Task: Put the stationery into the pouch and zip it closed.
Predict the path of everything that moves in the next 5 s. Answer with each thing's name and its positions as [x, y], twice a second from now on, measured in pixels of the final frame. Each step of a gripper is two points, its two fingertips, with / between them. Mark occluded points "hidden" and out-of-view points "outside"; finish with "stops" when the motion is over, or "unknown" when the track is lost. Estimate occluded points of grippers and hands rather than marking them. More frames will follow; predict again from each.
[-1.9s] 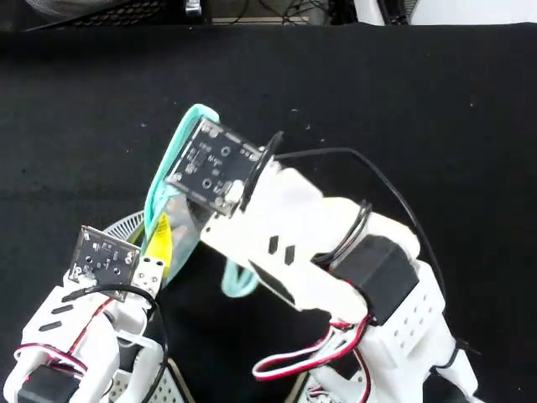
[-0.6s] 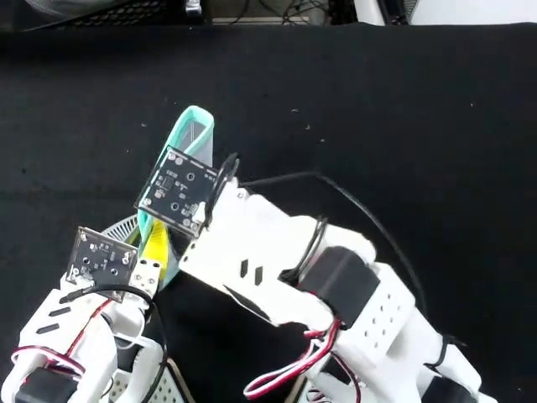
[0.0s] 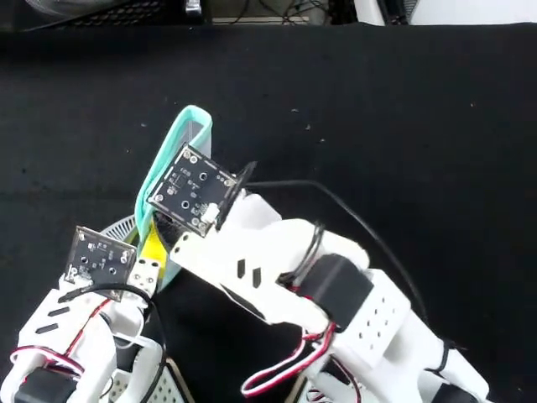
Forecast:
right gripper: [154, 210]/[167, 187] [168, 196]/[179, 177] [162, 207]/[185, 167] [156, 201]/[178, 164] [170, 186]/[182, 167] [172, 188]/[182, 174] [167, 194]/[188, 160] [164, 192]/[182, 165] [166, 191]/[175, 178] [175, 196]/[182, 187] [168, 198]/[175, 188]

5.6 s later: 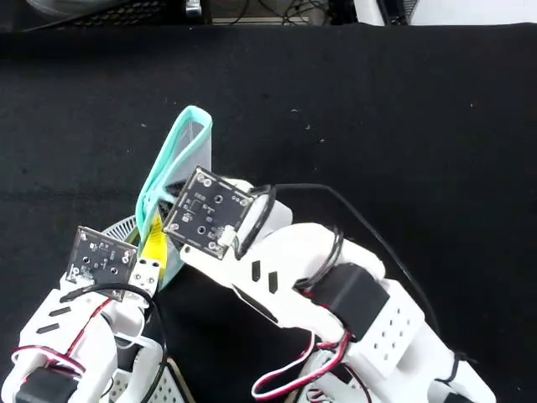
translucent teal zip pouch: [174, 192] [178, 192] [181, 191] [185, 190] [188, 188] [190, 186] [184, 190] [160, 181] [91, 153] [125, 191] [162, 212]
left gripper: [158, 215]/[146, 213] [161, 215]/[150, 213] [164, 216]/[153, 213] [166, 215]/[155, 212] [165, 214]/[154, 212] [167, 212]/[156, 210] [162, 216]/[150, 213] [146, 207]/[135, 205] [106, 171]/[95, 170] [158, 164]/[148, 160] [150, 187]/[131, 182]
right gripper: [159, 200]/[166, 188] [176, 182]/[183, 171] [193, 165]/[200, 153] [213, 139]/[220, 128] [237, 100]/[243, 92] [240, 90]/[247, 83] [249, 128]/[256, 118] [267, 188]/[282, 165] [333, 211]/[342, 206] [327, 243]/[336, 238] [327, 244]/[336, 240]

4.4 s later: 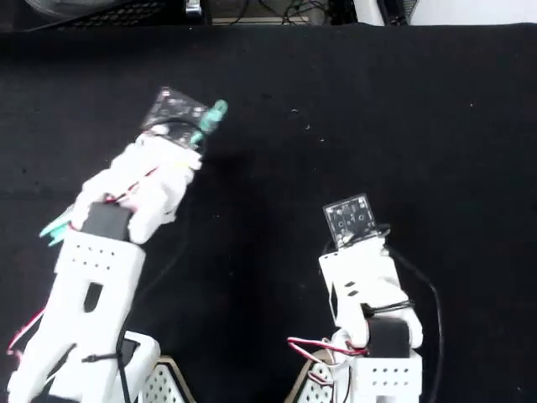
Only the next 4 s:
translucent teal zip pouch: [117, 187] [155, 208] [192, 229] [214, 241] stops
left gripper: [159, 160]/[151, 155] [151, 183]/[134, 178] [143, 206]/[117, 200] [134, 237]/[111, 233] [130, 261]/[120, 260] [131, 268]/[122, 267] stops
right gripper: [327, 243]/[336, 238] [327, 244]/[336, 239] [327, 245]/[336, 241] [326, 245]/[336, 242] [331, 255]/[341, 252] [339, 271]/[348, 268] stops

